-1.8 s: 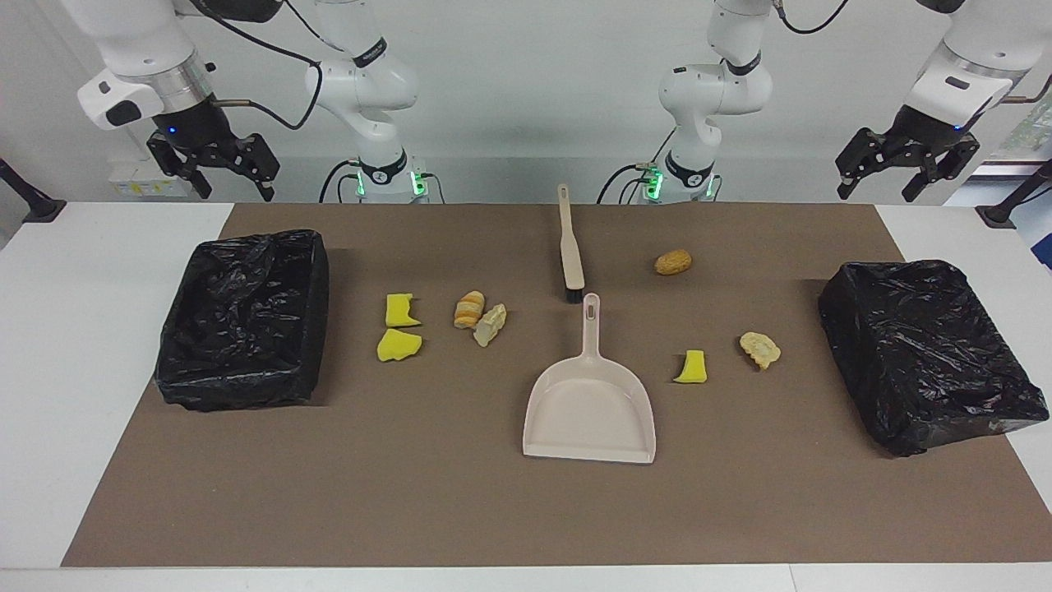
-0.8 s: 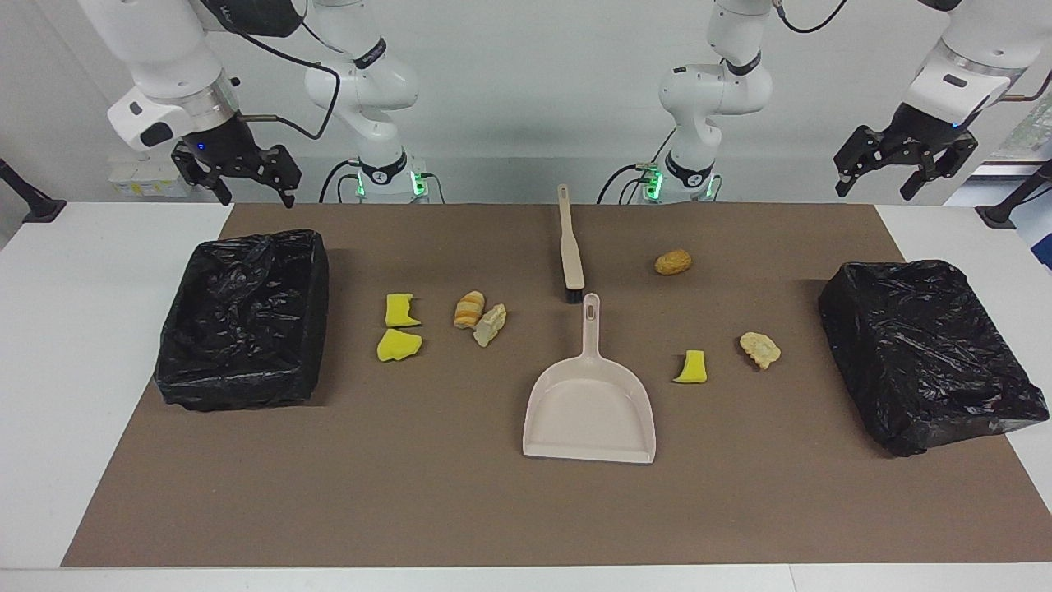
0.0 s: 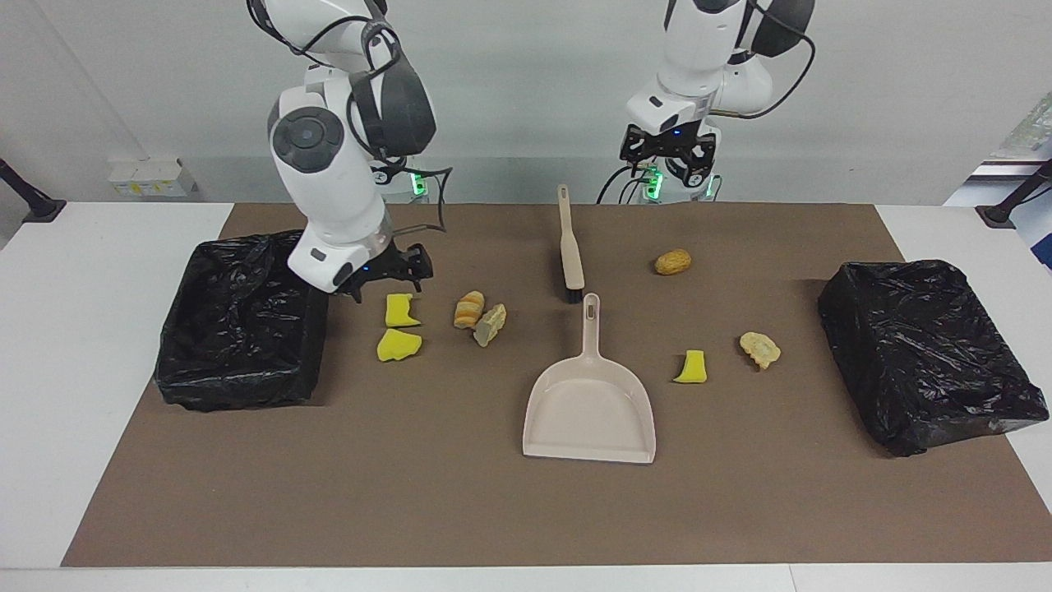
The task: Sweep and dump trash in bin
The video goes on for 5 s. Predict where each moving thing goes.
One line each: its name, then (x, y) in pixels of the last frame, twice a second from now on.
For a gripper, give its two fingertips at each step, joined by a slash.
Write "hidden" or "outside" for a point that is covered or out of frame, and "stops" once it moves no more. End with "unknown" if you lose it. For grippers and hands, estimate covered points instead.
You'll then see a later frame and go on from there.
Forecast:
beige dustpan: (588, 400) (588, 400) (588, 400) (588, 400) (592, 403) (585, 414) (569, 389) (568, 346) (580, 333) stops
beige hand brush: (570, 248) hidden hidden hidden hidden (649, 227) (726, 271) (790, 313) (755, 334) (679, 318) (639, 283)
small yellow-green sponge piece: (692, 367) (692, 367) (692, 367) (692, 367) (692, 367) (692, 367) (692, 367) (692, 367) (692, 367) (635, 356) (591, 350)
croissant piece: (759, 349) (759, 349) (759, 349) (759, 349) (759, 349) (759, 349) (759, 349) (759, 349) (731, 347) (672, 333) (636, 326)
robot's left gripper: (636, 175)/(684, 181) (569, 194)/(612, 197) (552, 215)/(590, 215) (559, 220)/(577, 220) (576, 214)/(586, 215) (632, 182)/(643, 184) (708, 233)/(720, 232) (773, 272)/(785, 270) (744, 290)/(756, 289) (660, 287)/(672, 288) (624, 255)/(636, 254)
robot's right gripper: (360, 298)/(415, 288) (467, 319)/(518, 318) (544, 325)/(591, 332) (570, 328)/(614, 335) (581, 337)/(597, 338) (554, 350)/(570, 347) (505, 345)/(517, 334) (512, 317)/(518, 304) (529, 311)/(532, 299) stops

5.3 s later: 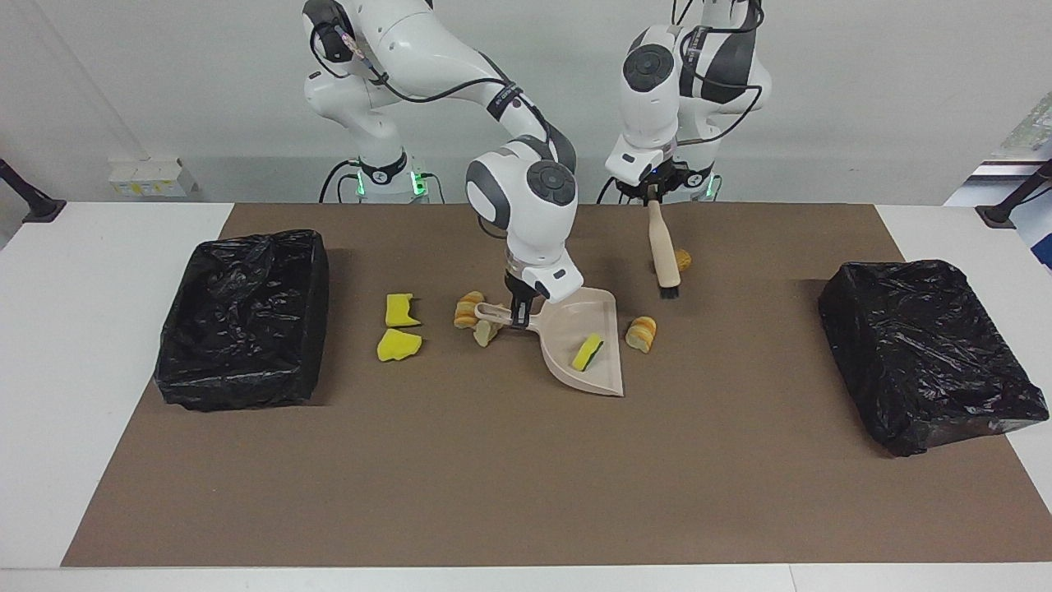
beige dustpan: (574, 335) (583, 324) (585, 321) (585, 321) (582, 321) (572, 324) (524, 325) (438, 316) (340, 301) (241, 286) (214, 270)
beige hand brush: (661, 243) (699, 227) (689, 243) (657, 288) (634, 295) (627, 267) (609, 240) (589, 232) (584, 234) stops
small yellow-green sponge piece: (587, 352) (599, 338) (602, 334) (602, 334) (584, 337) (561, 342) (509, 343) (421, 332) (321, 315) (222, 298) (240, 290)
croissant piece: (641, 334) (649, 330) (651, 329) (644, 337) (622, 345) (599, 353) (551, 360) (463, 354) (361, 340) (258, 325) (252, 322)
brown oval bread roll: (672, 261) (672, 261) (666, 265) (637, 293) (607, 312) (583, 321) (537, 322) (455, 313) (359, 300) (262, 286) (276, 292)
robot's left gripper: (644, 206)/(656, 204) (670, 192)/(680, 187) (652, 219)/(659, 213) (625, 265)/(633, 260) (599, 267)/(609, 265) (620, 229)/(631, 228) (597, 190)/(608, 189) (572, 202)/(583, 201) (565, 205)/(581, 205) (555, 205)/(592, 206) (599, 206)/(641, 209)
robot's right gripper: (515, 327)/(517, 314) (529, 324)/(527, 310) (530, 323)/(528, 310) (530, 323)/(529, 310) (528, 324)/(527, 311) (518, 326)/(517, 313) (468, 320)/(470, 306) (356, 304)/(361, 289) (204, 284)/(213, 269) (121, 256)/(131, 242) (142, 240)/(151, 225)

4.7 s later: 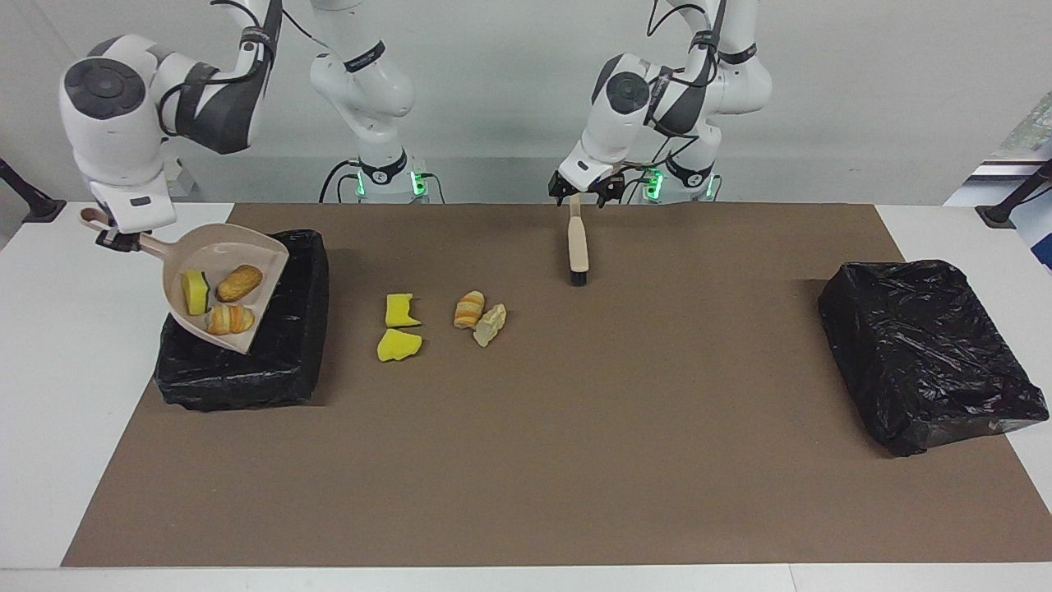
beige dustpan: (214, 281) (216, 260) (223, 243) (291, 267) (402, 313) (487, 350) (563, 370) (600, 372) stops
small yellow-green sponge piece: (196, 291) (260, 289) hidden (265, 291) stops
croissant piece: (230, 319) (261, 324) stops
brown oval bread roll: (238, 283) (291, 296) (286, 296) hidden (284, 296) stops
robot's left gripper: (559, 204)/(598, 206) (637, 214)/(681, 217) (719, 244)/(772, 245) (778, 222)/(836, 223) (814, 205)/(875, 206) (811, 207)/(871, 208) (810, 210)/(870, 211) (807, 214)/(868, 216) (788, 217)/(849, 221) (754, 235)/(813, 240) (656, 275)/(708, 278)
robot's right gripper: (132, 247)/(142, 233) (128, 227)/(136, 212) (120, 201)/(129, 186) (214, 230)/(225, 216) (345, 260)/(358, 249) (451, 293)/(466, 287) (534, 309)/(550, 306) (586, 311)/(601, 310) (585, 299)/(614, 298) (577, 250)/(619, 249) (560, 211)/(596, 214)

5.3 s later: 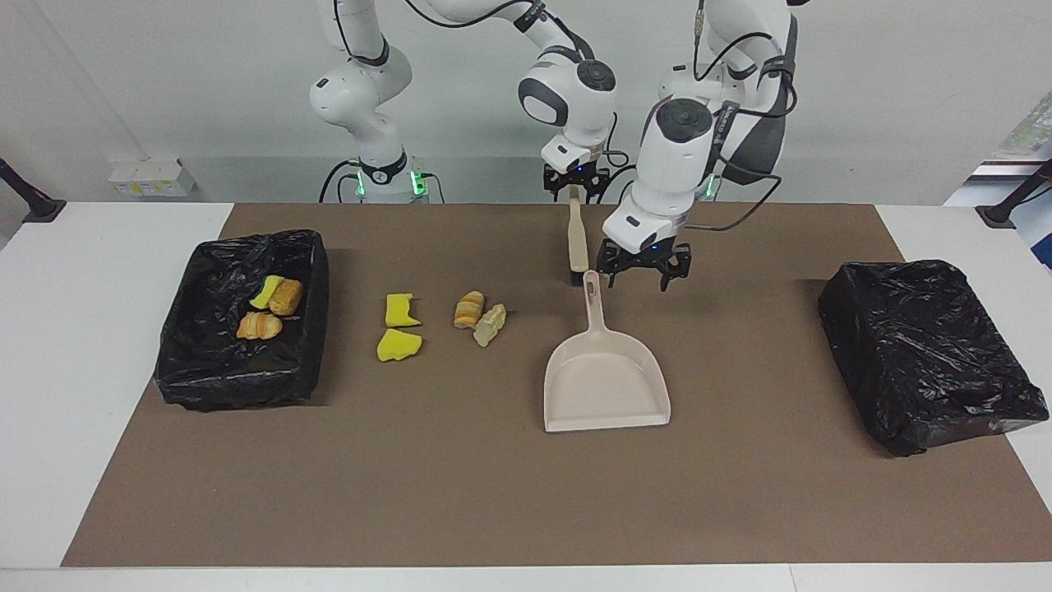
beige dustpan: (605, 372) (605, 372) (605, 372) (607, 372) (612, 367) (609, 351) (603, 338) (596, 333) (587, 327) (579, 321) (579, 321)
beige hand brush: (577, 235) (576, 235) (571, 235) (543, 232) (485, 241) (415, 274) (365, 302) (360, 311) (376, 315) (427, 313) (499, 309)
notched yellow-green sponge piece: (399, 309) (399, 309) (399, 309) (399, 309) (399, 309) (399, 309) (399, 309) (399, 309) (406, 309) (451, 305) (520, 304)
yellow sponge wedge: (398, 344) (398, 344) (398, 344) (398, 344) (398, 344) (398, 344) (398, 344) (399, 344) (406, 342) (452, 337) (522, 334)
striped bread roll: (468, 309) (468, 309) (468, 309) (468, 309) (468, 309) (468, 309) (468, 309) (468, 309) (468, 309) (486, 308) (547, 304)
pale croissant piece: (490, 324) (490, 324) (490, 324) (490, 324) (490, 324) (490, 324) (490, 324) (490, 324) (490, 324) (507, 325) (567, 326)
robot's left gripper: (612, 286)/(661, 289) (579, 315)/(623, 315) (579, 318)/(620, 318) (589, 321)/(609, 321) (612, 318)/(627, 320) (646, 301)/(658, 309) (649, 299)/(657, 310) (640, 299)/(647, 310) (635, 299)/(640, 310) (627, 297)/(631, 308) (628, 297)/(631, 308)
robot's right gripper: (557, 200)/(586, 203) (560, 203)/(583, 204) (568, 205)/(578, 205) (545, 201)/(555, 202) (480, 194)/(492, 195) (408, 231)/(421, 232) (349, 262)/(362, 262) (349, 268)/(361, 267) (367, 273)/(379, 272) (423, 273)/(435, 273) (502, 269)/(513, 269)

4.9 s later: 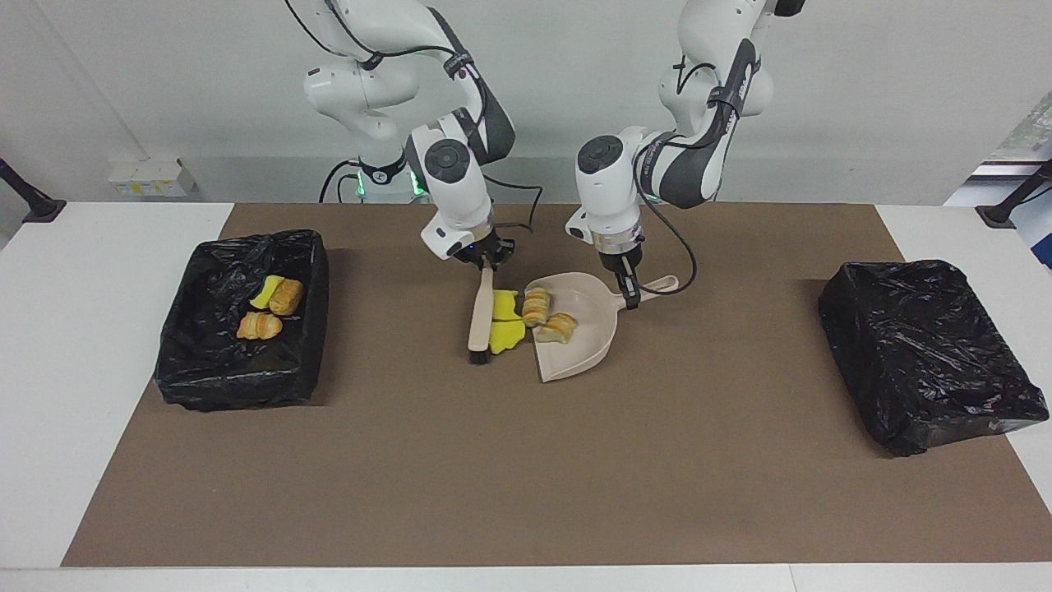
beige dustpan: (579, 321) (584, 320) (595, 320) (603, 321) (602, 321) (600, 322) (603, 319) (631, 314) (725, 297) (853, 287) (945, 303)
beige hand brush: (483, 309) (535, 305) (546, 294) (550, 280) (572, 270) (587, 265) (542, 284) (503, 288) (523, 266) (566, 252) (575, 253)
notched yellow-green sponge piece: (505, 304) (554, 301) (567, 294) (573, 288) (582, 288) (571, 295) (574, 293) (602, 285) (690, 267) (812, 263) (895, 280)
yellow sponge wedge: (506, 335) (558, 329) (572, 322) (578, 315) (579, 316) (557, 334) (567, 329) (592, 321) (688, 305) (823, 298) (907, 313)
striped bread roll: (536, 306) (573, 299) (586, 297) (593, 300) (598, 306) (593, 307) (593, 303) (621, 299) (712, 283) (839, 275) (928, 288)
pale croissant piece: (556, 327) (594, 322) (606, 320) (613, 321) (612, 321) (610, 322) (610, 319) (638, 317) (730, 300) (860, 290) (952, 303)
robot's left gripper: (628, 297)/(631, 308) (633, 297)/(637, 308) (646, 295)/(651, 306) (652, 295)/(658, 306) (651, 294)/(658, 304) (650, 296)/(655, 306) (652, 296)/(656, 307) (682, 297)/(688, 308) (786, 274)/(794, 286) (919, 252)/(932, 263) (1018, 265)/(1032, 276)
robot's right gripper: (483, 269)/(494, 269) (541, 265)/(552, 264) (541, 248)/(552, 246) (543, 237)/(554, 235) (568, 225)/(580, 223) (588, 213)/(600, 210) (538, 237)/(550, 235) (490, 243)/(503, 243) (510, 223)/(522, 223) (561, 215)/(571, 215) (564, 218)/(576, 217)

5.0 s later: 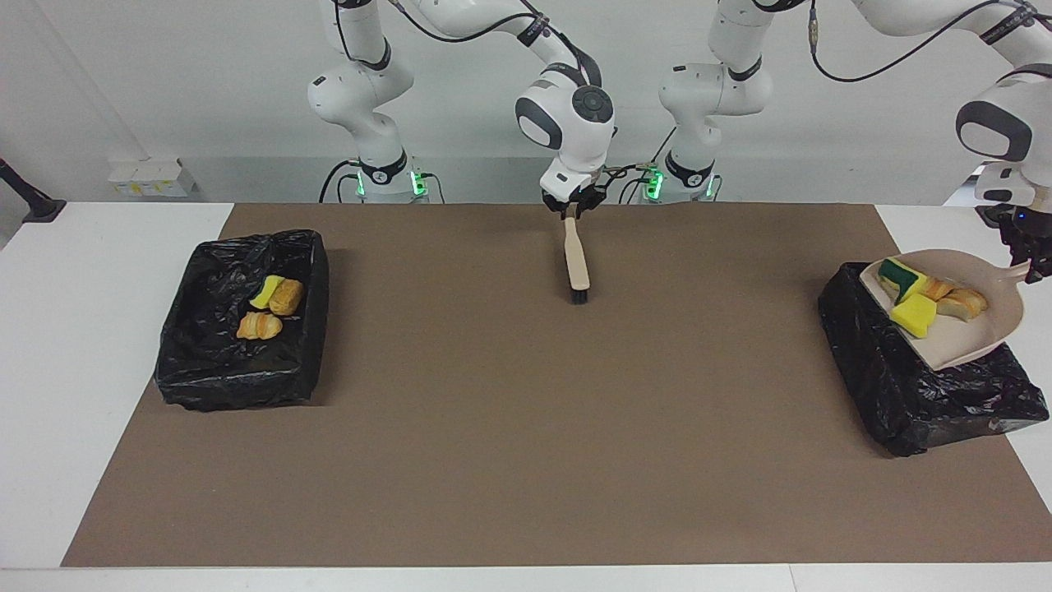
beige dustpan: (953, 304) (972, 308) (996, 297) (1003, 290) (901, 307) (789, 322) (680, 341) (621, 367) (591, 383) stops
notched yellow-green sponge piece: (902, 281) (904, 287) (880, 291) (881, 291) hidden hidden (881, 291) stops
striped bread roll: (935, 289) (938, 294) (911, 293) stops
pale croissant piece: (960, 304) (965, 310) (938, 322) stops
robot's left gripper: (1021, 268)/(1034, 279) (1047, 271)/outside outside outside (1020, 254)/(1031, 269) (839, 274)/(851, 286) (704, 283)/(718, 291) (633, 310)/(648, 314) (599, 322)/(615, 325) (582, 334)/(597, 336) (579, 334)/(607, 335)
robot's right gripper: (563, 218)/(576, 217) (541, 216)/(583, 215) (467, 232)/(517, 225) (353, 263)/(408, 254) (249, 263)/(306, 264) (221, 215)/(279, 219) (231, 204)/(287, 208) (217, 206)/(273, 211) (223, 211)/(279, 216) (243, 230)/(301, 233) (246, 231)/(304, 234)

